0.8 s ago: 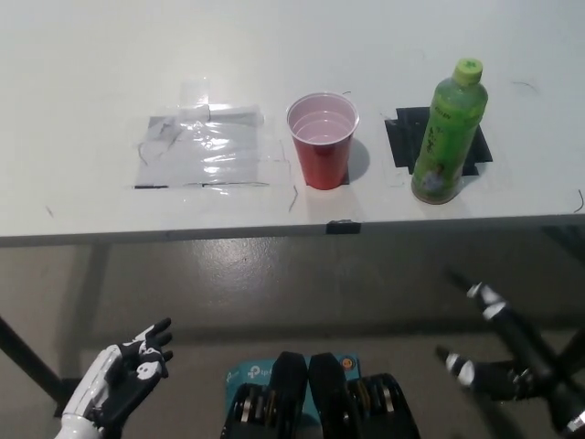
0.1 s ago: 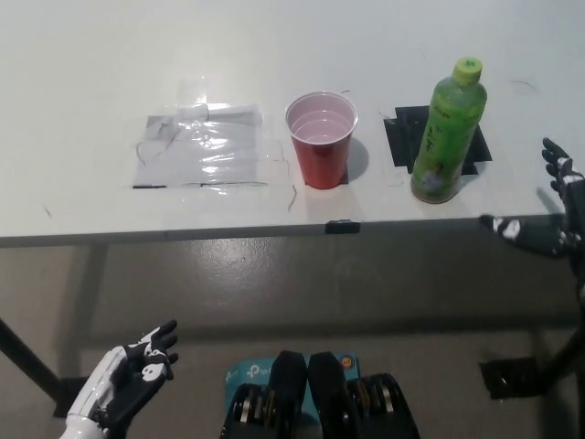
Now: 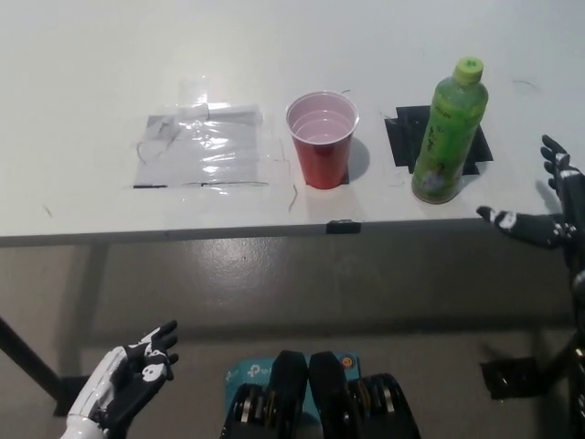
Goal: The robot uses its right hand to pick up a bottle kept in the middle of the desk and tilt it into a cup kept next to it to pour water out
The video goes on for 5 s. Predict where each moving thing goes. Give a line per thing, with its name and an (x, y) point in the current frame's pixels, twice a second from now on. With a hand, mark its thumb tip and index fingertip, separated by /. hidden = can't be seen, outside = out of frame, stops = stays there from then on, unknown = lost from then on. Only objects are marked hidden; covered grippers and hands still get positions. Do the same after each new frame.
green tea bottle: (450, 135) (450, 135) (450, 135) (454, 131) (446, 128) (439, 132) (466, 106) (447, 95) (398, 99) (394, 75) (415, 62)
left robot hand: (172, 378)/(176, 323) (174, 380)/(179, 325) (175, 383)/(183, 330) (187, 393)/(196, 338) (202, 403)/(214, 346) (208, 408)/(224, 351) (211, 410)/(229, 355) (208, 404)/(225, 345) stops
right robot hand: (477, 209)/(543, 137) (463, 173)/(523, 108) (425, 157)/(489, 90) (428, 140)/(487, 89) (417, 142)/(462, 98) (412, 136)/(449, 105) (436, 107)/(481, 83) (422, 109)/(450, 57) (390, 123)/(392, 65) (391, 101)/(378, 45) (413, 87)/(386, 41)

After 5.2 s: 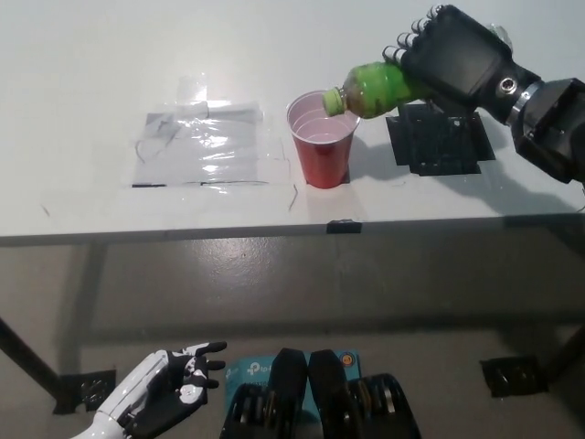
green tea bottle: (420, 71) (423, 67) (443, 61) (449, 57) (459, 71) (456, 99) (456, 121) (449, 128) (450, 124) (458, 129) (458, 132)
left robot hand: (206, 402)/(226, 345) (205, 401)/(225, 344) (205, 402)/(224, 343) (206, 406)/(226, 346) (207, 411)/(227, 352) (207, 418)/(227, 359) (207, 422)/(228, 364) (206, 431)/(224, 370) (206, 433)/(224, 374) (207, 437)/(227, 385) (209, 437)/(229, 385)
right robot hand: (420, 97)/(384, 58) (423, 93)/(385, 56) (439, 85)/(404, 47) (442, 80)/(410, 40) (446, 93)/(428, 48) (436, 121)/(445, 64) (432, 135)/(461, 88) (424, 136)/(459, 99) (424, 132)/(460, 96) (430, 137)/(475, 97) (418, 149)/(491, 80)

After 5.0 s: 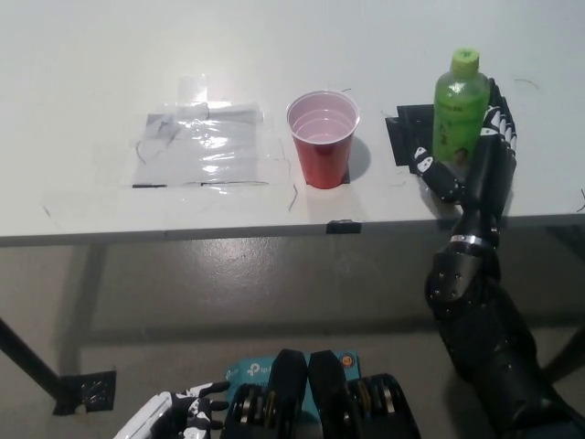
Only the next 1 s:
green tea bottle: (458, 132) (460, 134) (473, 138)
right robot hand: (418, 149)/(491, 80) (423, 144)/(498, 76) (474, 195)/(559, 116)

